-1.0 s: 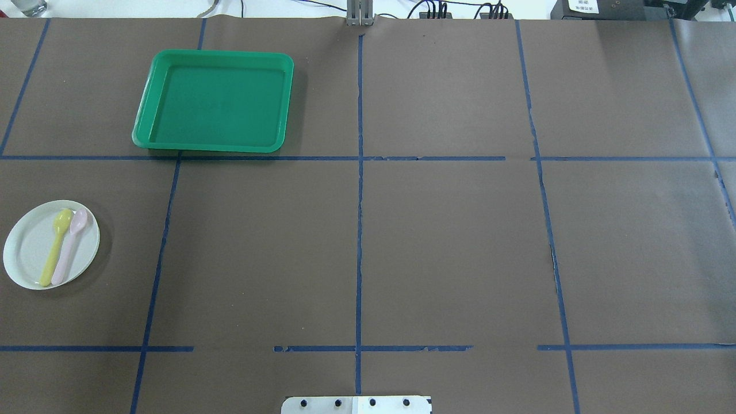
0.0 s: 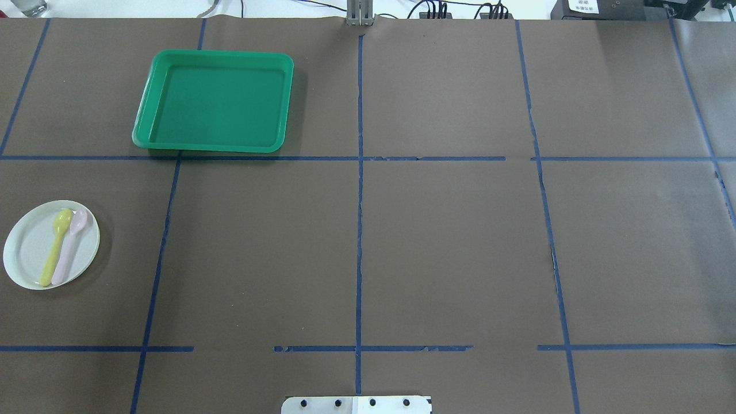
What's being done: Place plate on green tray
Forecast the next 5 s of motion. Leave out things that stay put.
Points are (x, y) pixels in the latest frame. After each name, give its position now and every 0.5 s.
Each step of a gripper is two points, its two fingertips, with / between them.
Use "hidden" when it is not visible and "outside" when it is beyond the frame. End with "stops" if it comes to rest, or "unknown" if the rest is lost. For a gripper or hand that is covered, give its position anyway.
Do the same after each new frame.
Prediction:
white plate: (52, 245) (52, 245) (52, 245) (52, 245) (52, 245) (52, 245) (58, 244) (77, 234) (97, 188) (134, 126) (166, 106)
yellow spoon: (56, 244) (56, 244) (56, 244) (56, 244) (56, 244) (56, 244) (63, 242) (81, 233) (101, 189) (137, 127) (168, 107)
pink spoon: (70, 245) (70, 245) (70, 245) (70, 245) (70, 245) (70, 245) (77, 243) (96, 233) (117, 186) (153, 122) (183, 101)
black gripper: outside outside outside (14, 235)/(0, 251) (20, 242)/(3, 253) (24, 248)/(6, 254) (19, 248)/(15, 250) (33, 239)/(30, 241) (54, 198)/(51, 202) (94, 141)/(91, 144) (128, 122)/(125, 125)

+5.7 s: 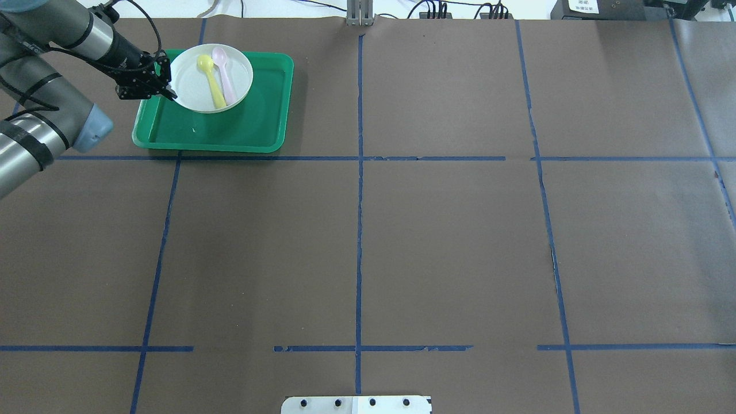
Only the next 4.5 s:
white plate: (210, 78) (215, 92) (219, 101) stops
yellow spoon: (212, 79) (216, 94) (219, 103) stops
pink spoon: (225, 72) (230, 88) (232, 98) stops
black gripper: (176, 95)/(174, 98) (167, 95)/(152, 109) (161, 95)/(138, 116) outside outside outside outside outside outside outside

